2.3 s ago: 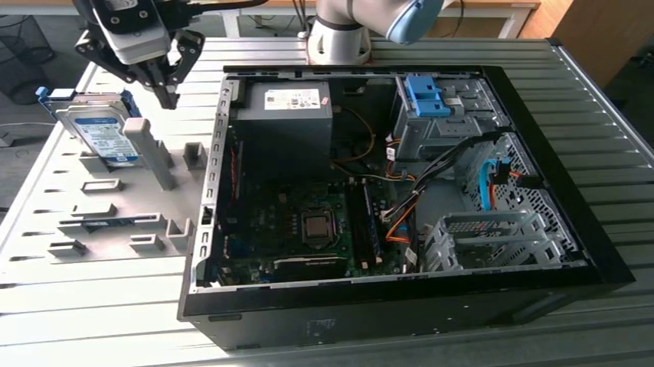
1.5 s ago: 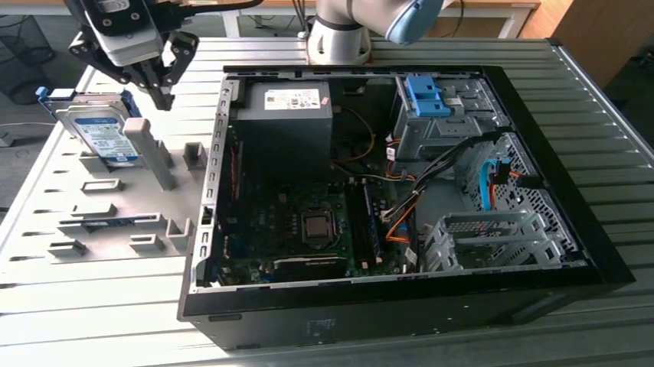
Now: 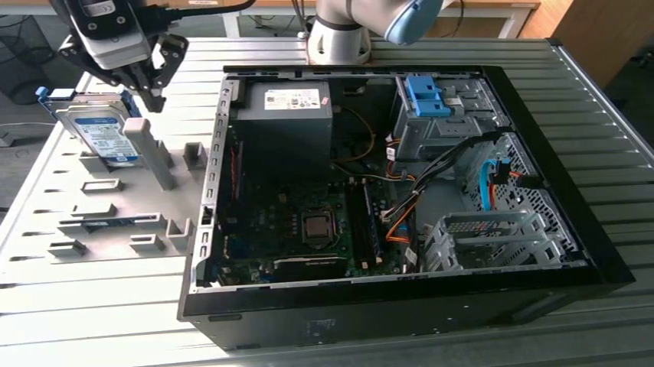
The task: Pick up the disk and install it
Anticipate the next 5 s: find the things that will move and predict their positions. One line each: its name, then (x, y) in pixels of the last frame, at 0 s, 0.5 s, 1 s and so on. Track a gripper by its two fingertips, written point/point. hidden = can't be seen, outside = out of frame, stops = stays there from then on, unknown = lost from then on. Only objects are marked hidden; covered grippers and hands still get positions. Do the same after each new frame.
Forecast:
gripper: (166, 110)/(165, 110) (162, 110)/(162, 110) (159, 111)/(159, 111) (156, 111)/(156, 111) (153, 112)/(153, 112) (151, 112)/(151, 112) (148, 113)/(148, 113) (146, 114)/(146, 114) (142, 114)/(142, 114) (133, 115)/(133, 115) (126, 111)/(126, 111)

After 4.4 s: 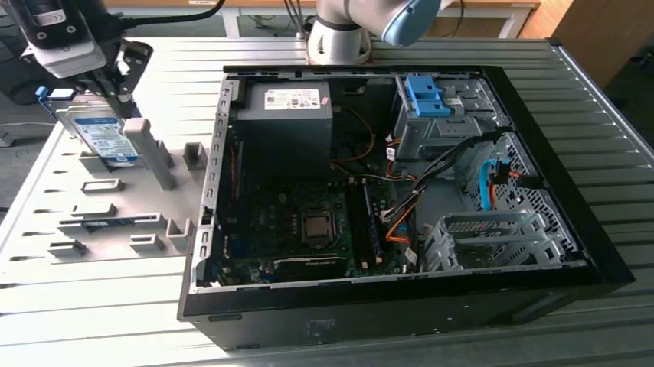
gripper: (135, 115)/(134, 115) (127, 113)/(126, 113) (123, 104)/(123, 104) (107, 102)/(106, 102) (93, 101)/(93, 101) (88, 96)/(88, 96) (84, 93)/(84, 93) (77, 90)/(76, 90) (69, 90)/(69, 90) stops

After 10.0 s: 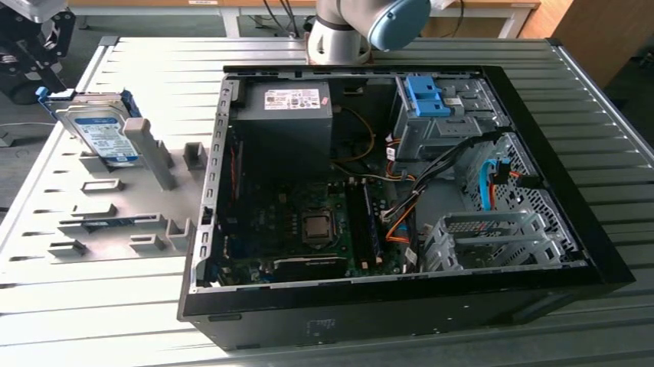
gripper: (65, 90)/(65, 91) (65, 91)/(64, 91) (64, 92)/(64, 92) (66, 91)/(62, 94) (68, 90)/(59, 96) (67, 91)/(59, 97) (67, 92)/(59, 98) (66, 93)/(60, 100) (65, 92)/(58, 99) (69, 86)/(55, 102) (69, 85)/(55, 104)

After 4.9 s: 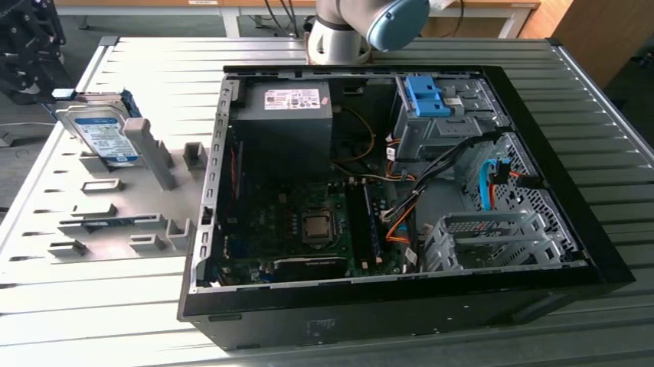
gripper: (69, 85)/(54, 104) (70, 84)/(56, 104) (69, 86)/(57, 106) (71, 90)/(59, 109) (73, 94)/(62, 113) (76, 98)/(65, 118) stops

